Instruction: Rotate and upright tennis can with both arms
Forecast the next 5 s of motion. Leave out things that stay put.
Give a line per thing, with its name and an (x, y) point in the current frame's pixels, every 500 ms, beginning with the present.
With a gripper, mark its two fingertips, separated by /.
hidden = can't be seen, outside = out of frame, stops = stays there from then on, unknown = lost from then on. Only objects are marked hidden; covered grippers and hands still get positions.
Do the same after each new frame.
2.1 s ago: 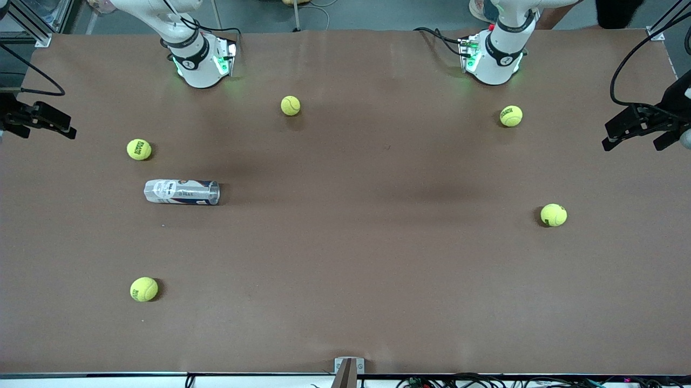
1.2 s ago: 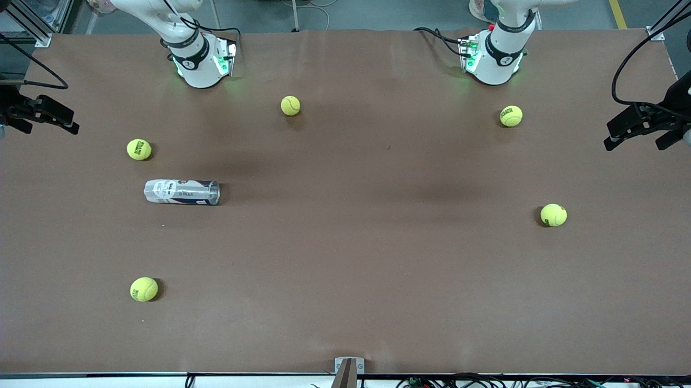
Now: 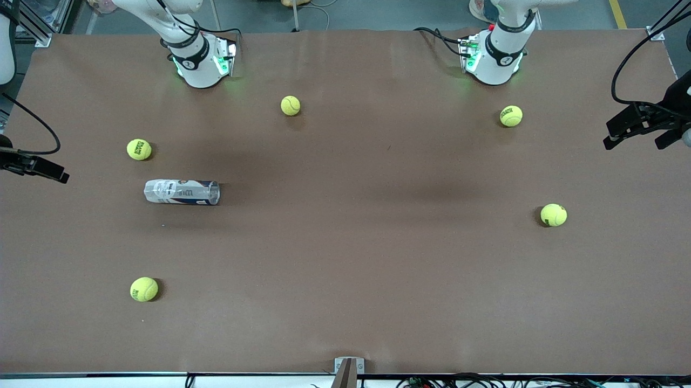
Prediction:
clear tennis ball can with white and blue label: (182, 192) (182, 192) (182, 192) (182, 192) (182, 192) (182, 192) (190, 190) (210, 188) (271, 191) (329, 193) (351, 196)
robot's left gripper: (608, 146)/(655, 145) (608, 146)/(655, 145) (608, 146)/(655, 145) (608, 146)/(656, 145) (608, 146)/(656, 145) (608, 146)/(656, 145) (608, 146)/(656, 145) (608, 146)/(656, 145) (608, 146)/(656, 145) (592, 144)/(638, 144) (523, 162)/(560, 164)
robot's right gripper: (26, 171)/(65, 179) (61, 160)/(77, 192) (114, 169)/(115, 202) (160, 177)/(158, 207) (172, 179)/(168, 207) (181, 178)/(179, 205) (187, 180)/(186, 200) (210, 176)/(210, 197) (277, 177)/(275, 198) (332, 184)/(331, 204) (356, 189)/(355, 208)

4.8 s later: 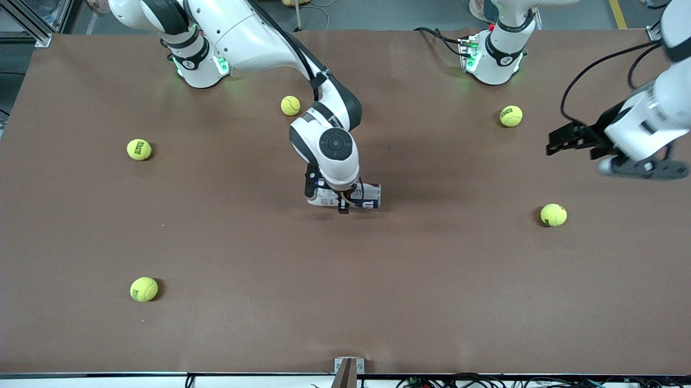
clear tennis ball can with white and blue label: (344, 195) (360, 197) (367, 199) (367, 201) (367, 203) (367, 203) (366, 204) (367, 206) (369, 208) (380, 202) (400, 191)
robot's left gripper: (548, 151)/(589, 155) (486, 174)/(519, 175) (448, 199)/(471, 195) (430, 195)/(444, 193) (414, 199)/(420, 200) (397, 204)/(400, 206) (390, 205)/(392, 207) (390, 207)/(390, 207) (392, 212)/(392, 213) (403, 208)/(403, 208) (418, 198)/(418, 197)
robot's right gripper: (347, 187)/(345, 207) (363, 190)/(364, 209) (365, 188)/(368, 213) (364, 188)/(367, 214) (366, 182)/(368, 209) (329, 189)/(340, 218) (248, 210)/(272, 234) (139, 220)/(174, 231) (68, 221)/(107, 225) (56, 220)/(95, 224) (56, 221)/(96, 225)

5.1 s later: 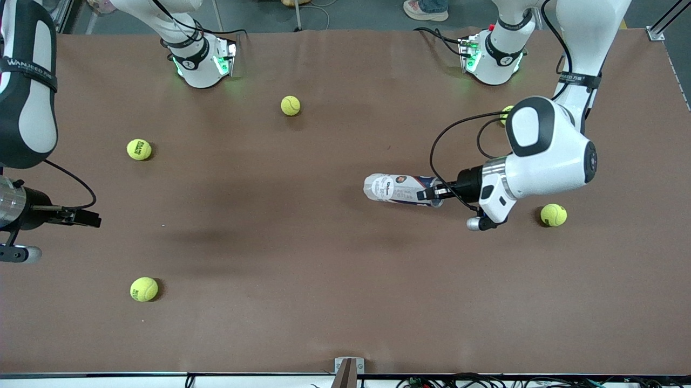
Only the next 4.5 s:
clear tennis ball can with white and blue label: (403, 190) (390, 187) (377, 184) (364, 181) (367, 181) (373, 181) stops
robot's left gripper: (418, 196)/(419, 196) (397, 183)/(398, 183) (365, 176)/(367, 175) (353, 184)/(354, 184) (347, 186)/(356, 184) (343, 189)/(363, 183) (368, 195)/(406, 183) (461, 198)/(503, 187) (549, 179)/(594, 176) (592, 158)/(640, 161)
robot's right gripper: (57, 219)/(97, 222) (51, 206)/(92, 210) (39, 187)/(82, 190) (28, 152)/(72, 154) (29, 127)/(73, 128) stops

